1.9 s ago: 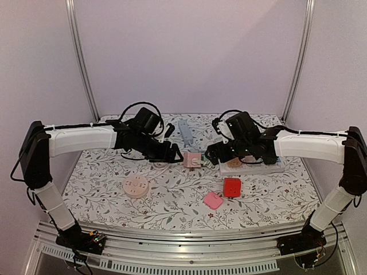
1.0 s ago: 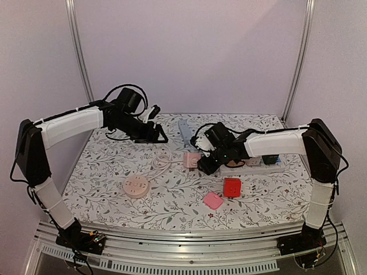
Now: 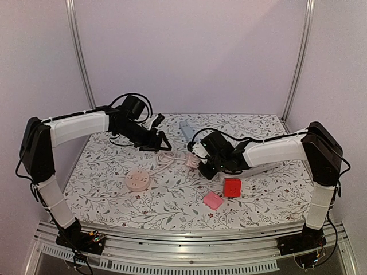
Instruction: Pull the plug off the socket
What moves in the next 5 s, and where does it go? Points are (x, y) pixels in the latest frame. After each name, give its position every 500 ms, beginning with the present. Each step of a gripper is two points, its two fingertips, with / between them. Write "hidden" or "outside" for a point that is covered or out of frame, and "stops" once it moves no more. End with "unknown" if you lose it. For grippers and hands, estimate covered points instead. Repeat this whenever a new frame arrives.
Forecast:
pink cube socket: (193, 161) (191, 165) (181, 171) (181, 172) (178, 174) (178, 174) (179, 172) (179, 172) (178, 174) (179, 173) (179, 171)
white plug: (198, 163) (194, 166) (184, 171) (184, 171) (182, 171) (182, 171) (183, 170) (183, 170) (183, 172) (183, 170) (184, 168)
round pink power strip: (138, 180) (130, 181) (117, 182) (117, 182) (115, 182) (115, 182) (116, 180) (116, 180) (114, 180) (115, 180) (117, 179)
long white power strip: (250, 170) (243, 176) (235, 184) stops
blue-grey power strip: (188, 133) (188, 137) (186, 140) stops
red cube socket: (232, 187) (232, 190) (231, 195) stops
flat pink adapter: (213, 201) (212, 202) (210, 207) stops
robot's left gripper: (159, 150)/(171, 149) (168, 159)/(179, 157) (172, 163)/(182, 160) (173, 166)/(183, 162) (174, 168)/(183, 165) (176, 168)/(183, 165) (177, 166)/(184, 163) (176, 166)/(184, 164) (174, 169)/(182, 166) (175, 168)/(183, 165) (177, 165)/(184, 162)
robot's right gripper: (200, 168)/(202, 166) (194, 173)/(195, 172) (186, 178)/(188, 177) (186, 178)/(187, 177) (184, 178)/(186, 177) (184, 178)/(186, 176) (186, 174)/(187, 174) (185, 176)/(187, 175) (185, 179)/(187, 178) (187, 176)/(189, 175) (188, 173)/(189, 173)

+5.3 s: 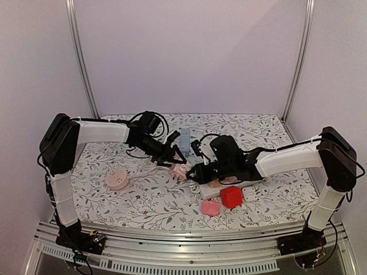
pink cube socket: (179, 171) (179, 173) (179, 171) (177, 170) (176, 170) (176, 169) (175, 169) (174, 168) stops
robot's left gripper: (176, 165)/(184, 163) (175, 166)/(184, 164) (175, 165)/(184, 163) (173, 165)/(181, 161) (171, 163)/(180, 161) (172, 162)/(181, 161) (173, 162)/(181, 161) (170, 161)/(178, 160) stops

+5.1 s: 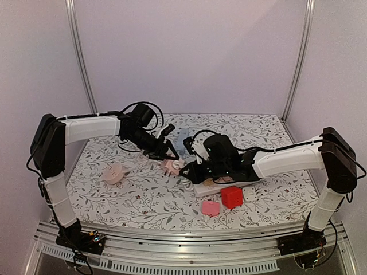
pink cube socket: (171, 167) (167, 167) (162, 167) (158, 160) (154, 152) (157, 154) (166, 163) stops
white plug: (178, 166) (181, 163) (185, 160) (199, 162) (216, 164) (207, 171) (213, 177) (213, 177) hidden hidden hidden
green plug adapter: hidden hidden (171, 174) (169, 167) (166, 158) (169, 160) (179, 171) stops
round pink power strip: (113, 174) (108, 173) (104, 172) (101, 171) (100, 170) (103, 170) (113, 171) stops
long white power strip: (228, 183) (230, 181) (232, 180) (242, 178) (255, 176) stops
blue-grey power strip: (182, 141) (180, 140) (179, 139) (177, 136) (175, 132) (176, 134) (178, 144) stops
robot's left gripper: (169, 159)/(177, 158) (166, 159)/(174, 158) (155, 159)/(165, 160) (154, 156)/(164, 155) (149, 147)/(157, 144) (151, 148)/(159, 146) (164, 157)/(170, 156) stops
robot's right gripper: (182, 172)/(184, 171) (180, 171)/(182, 170) (186, 168)/(188, 168) (198, 166)/(200, 166) (214, 163)/(217, 163) (207, 161)/(221, 160) (192, 157)/(205, 150) (181, 172)/(192, 164) (177, 178)/(187, 170) (176, 179)/(186, 170) (175, 181)/(184, 172)

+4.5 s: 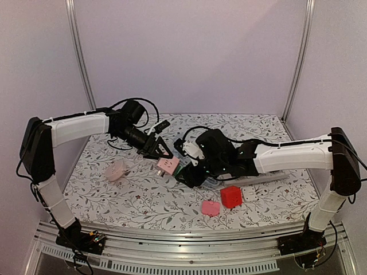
robot's right gripper: (176, 179)/(186, 170) (175, 181)/(184, 172) (179, 182)/(185, 174) (180, 184)/(185, 176) (180, 187)/(185, 178) (180, 185)/(186, 177) (180, 184)/(186, 177) (179, 187)/(184, 179) (179, 189)/(184, 180) (179, 187)/(185, 179) (180, 184)/(186, 177)

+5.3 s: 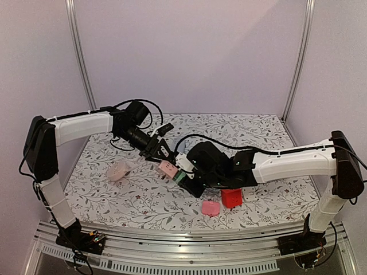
robot's right gripper: (179, 186)/(185, 178) (178, 189)/(183, 180) (177, 190)/(182, 181) (179, 186)/(182, 182) (176, 182)/(185, 171) (174, 183)/(184, 170) (169, 183)/(178, 170) (170, 179)/(175, 171) (170, 181)/(175, 172) (171, 182)/(176, 173) (172, 178)/(178, 171)

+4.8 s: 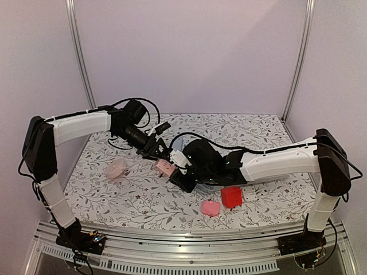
pink cube socket: (166, 167) (167, 165) (167, 165) (165, 166) (158, 155) (156, 152) (156, 152) (156, 152) (157, 153) (162, 159) (169, 168)
green plug adapter: (177, 175) (178, 173) (180, 175) (181, 177) (194, 175) (199, 182) (200, 191) (200, 195) (200, 196) (201, 197) (203, 199)
round pink power strip: (116, 168) (117, 168) (118, 168) (117, 167) (110, 164) (107, 163) (107, 163) (107, 163) (108, 163) (114, 164) (122, 166)
blue-grey power strip: (176, 147) (176, 147) (176, 147) (175, 147) (174, 140) (173, 138) (173, 138) (173, 138) (173, 138) (175, 142) (178, 149)
robot's left gripper: (164, 160)/(171, 158) (165, 158)/(172, 156) (167, 158)/(173, 155) (165, 158)/(171, 156) (153, 148)/(160, 145) (151, 148)/(159, 145) (151, 148)/(159, 145) (151, 148)/(159, 145) (151, 148)/(159, 145) (162, 155)/(168, 153) (168, 161)/(173, 160)
robot's right gripper: (171, 180)/(178, 172) (172, 178)/(179, 171) (174, 179)/(181, 171) (176, 184)/(182, 176) (190, 174)/(197, 168) (193, 183)/(200, 177) (194, 192)/(201, 186) (197, 197)/(204, 192) (197, 199)/(210, 189) (191, 178)/(206, 166) (187, 176)/(198, 166)

